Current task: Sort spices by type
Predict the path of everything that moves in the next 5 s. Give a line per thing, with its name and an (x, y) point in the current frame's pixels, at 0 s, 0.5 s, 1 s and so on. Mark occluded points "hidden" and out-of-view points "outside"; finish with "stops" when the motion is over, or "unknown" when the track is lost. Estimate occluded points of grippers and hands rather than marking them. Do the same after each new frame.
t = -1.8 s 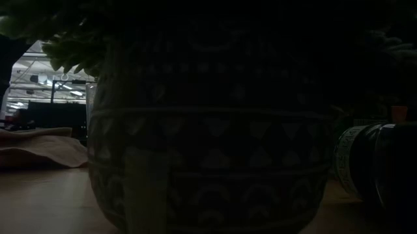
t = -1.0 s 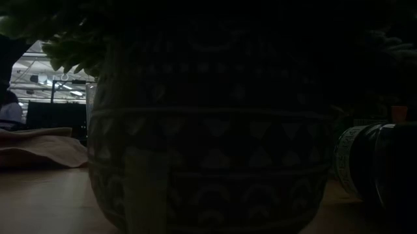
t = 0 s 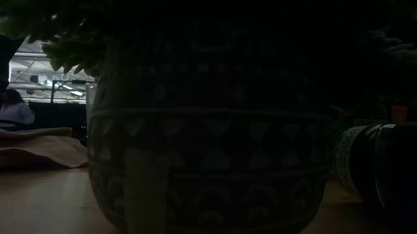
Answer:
orange container: (399, 124) (399, 124) (399, 124) (401, 124) (404, 125) (404, 125) (403, 125) (402, 125) (393, 128) (380, 132) (367, 137)

